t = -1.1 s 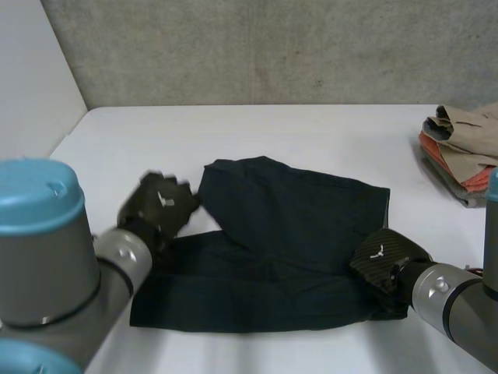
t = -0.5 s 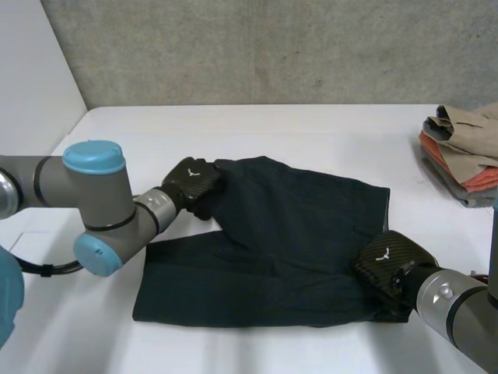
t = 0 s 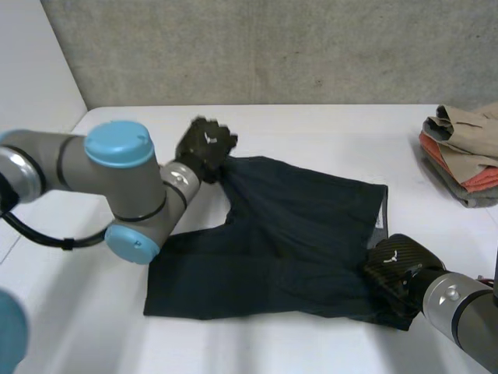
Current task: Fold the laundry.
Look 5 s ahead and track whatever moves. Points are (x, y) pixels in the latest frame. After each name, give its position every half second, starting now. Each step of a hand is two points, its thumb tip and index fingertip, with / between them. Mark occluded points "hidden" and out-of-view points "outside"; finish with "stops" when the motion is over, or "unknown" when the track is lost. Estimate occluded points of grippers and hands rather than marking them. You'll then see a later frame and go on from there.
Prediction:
dark shorts: (283, 248) (283, 245) (283, 243) (282, 245) (284, 268) (302, 233) (300, 233) (296, 233) (319, 249) (280, 260) (281, 258)
left robot hand: (219, 173)/(233, 150) (217, 179)/(234, 143) (181, 267)/(198, 233) (149, 308)/(170, 277) (158, 312)/(174, 283) (221, 169)/(230, 153) (226, 173)/(242, 120) (217, 192)/(232, 139) (178, 195)/(200, 119) (195, 182)/(216, 99) (244, 280)/(265, 213)
right robot hand: (383, 298)/(367, 271) (382, 285)/(365, 256) (381, 282)/(363, 251) (400, 296)/(374, 261) (407, 293)/(381, 264) (383, 204)/(371, 187) (389, 209)/(369, 168) (393, 269)/(381, 240) (398, 212)/(378, 184) (268, 245)/(241, 192) (330, 263)/(305, 204)

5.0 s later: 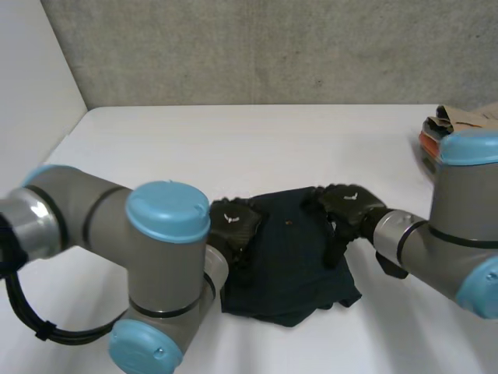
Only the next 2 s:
dark shorts: (281, 258) (277, 258) (273, 254) (269, 235) (265, 215)
left robot hand: (244, 280)/(265, 213) (242, 236)/(280, 159) (240, 202)/(292, 116) (241, 206)/(295, 121) (242, 210)/(298, 126)
right robot hand: (330, 263)/(305, 204) (323, 292)/(295, 222) (315, 308)/(285, 234) (305, 272)/(280, 217) (294, 236)/(274, 201)

